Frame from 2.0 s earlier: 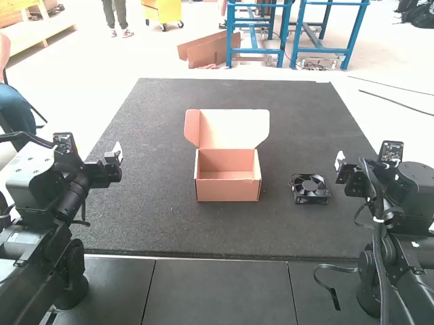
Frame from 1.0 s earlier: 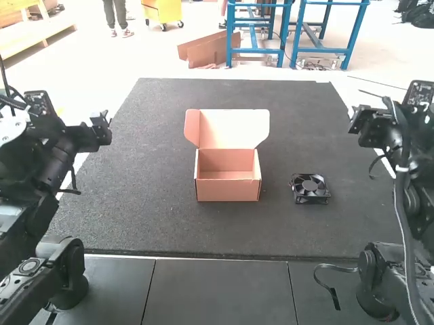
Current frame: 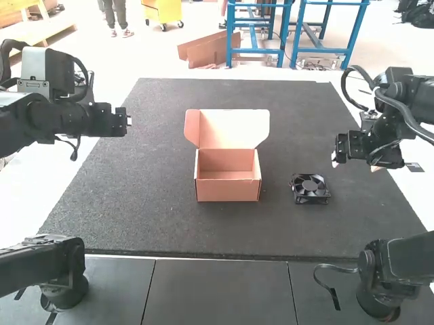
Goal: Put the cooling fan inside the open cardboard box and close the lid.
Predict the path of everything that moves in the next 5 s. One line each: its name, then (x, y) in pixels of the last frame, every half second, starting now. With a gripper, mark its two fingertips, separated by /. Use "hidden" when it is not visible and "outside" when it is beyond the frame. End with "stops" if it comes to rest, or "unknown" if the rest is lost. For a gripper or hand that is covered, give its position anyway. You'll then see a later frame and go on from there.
black cooling fan: (310, 189) (310, 189) (310, 189) (310, 189) (310, 189) (314, 186) (301, 176) (281, 156) (261, 136) (233, 148) (224, 159)
robot's left gripper: (90, 123)/(127, 122) (114, 129)/(149, 131) (113, 131)/(148, 133) (115, 127)/(150, 129) (115, 126)/(150, 128) (115, 127)/(150, 129) (115, 128)/(150, 129) (115, 126)/(150, 129) (113, 132)/(148, 135) (107, 133)/(143, 136) (104, 132)/(141, 135)
robot's right gripper: (336, 164)/(371, 167) (329, 177)/(361, 178) (322, 181)/(351, 182) (322, 182)/(351, 183) (323, 190)/(351, 190) (328, 189)/(328, 189) (330, 178)/(330, 178) (331, 149)/(331, 149) (279, 139)/(279, 139) (242, 151)/(242, 151) (240, 159)/(240, 159)

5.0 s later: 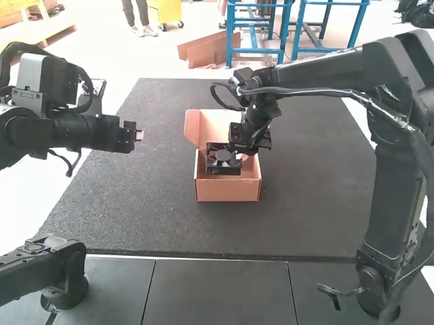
black cooling fan: (224, 159) (224, 173) (224, 178) stops
robot's left gripper: (104, 132)/(141, 135) (104, 125)/(141, 128) (117, 121)/(151, 124) (129, 110)/(161, 112) (139, 110)/(170, 113) (154, 117)/(183, 120) (161, 107)/(190, 109) (163, 109)/(191, 111) (163, 109)/(192, 111) (170, 110)/(198, 113) (171, 119)/(199, 121)
robot's right gripper: (240, 159)/(240, 159) (225, 158)/(251, 161) (241, 105)/(269, 111) (261, 109)/(288, 112) (252, 106)/(278, 111) (254, 110)/(279, 116) (256, 109)/(273, 113) (259, 113)/(266, 115) (262, 113)/(263, 114) (261, 114)/(262, 114) (259, 119)/(259, 119)

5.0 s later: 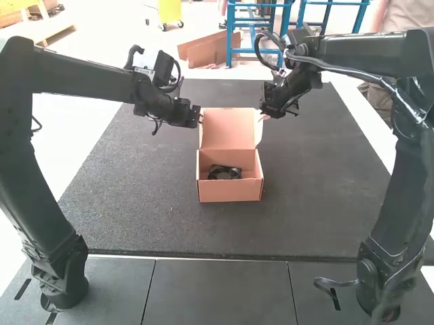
cardboard box with hinged lid: (231, 154) (231, 152) (227, 155) (227, 159) (227, 165) (227, 165) (227, 169) stops
robot's left gripper: (171, 119)/(199, 121) (174, 122)/(202, 125) (170, 129)/(199, 131) (167, 138)/(196, 140) (158, 140)/(188, 143) (163, 98)/(194, 99) (190, 112)/(219, 117) (194, 142)/(223, 148) (197, 156)/(225, 163) (191, 77)/(223, 80) (137, 74)/(171, 80)
robot's right gripper: (259, 119)/(259, 119) (262, 130)/(262, 130) (260, 146)/(260, 146) (253, 159)/(254, 159) (244, 161)/(270, 165) (260, 128)/(289, 127) (302, 135)/(335, 132) (291, 137)/(321, 139) (288, 142)/(318, 145) (286, 127)/(315, 130) (298, 107)/(328, 104)

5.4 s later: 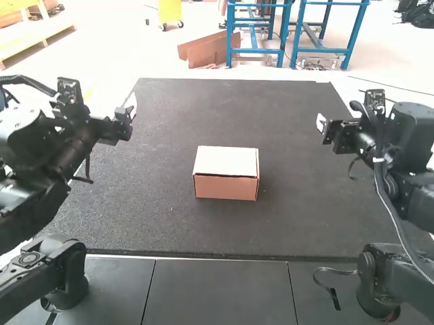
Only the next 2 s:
robot's left gripper: (92, 95)/(132, 100) (81, 122)/(121, 125) (88, 135)/(125, 135) (94, 149)/(130, 149) (94, 151)/(130, 152)
robot's right gripper: (321, 120)/(356, 117) (330, 136)/(367, 133) (330, 151)/(366, 148) (329, 156)/(366, 154) (330, 158)/(367, 156)

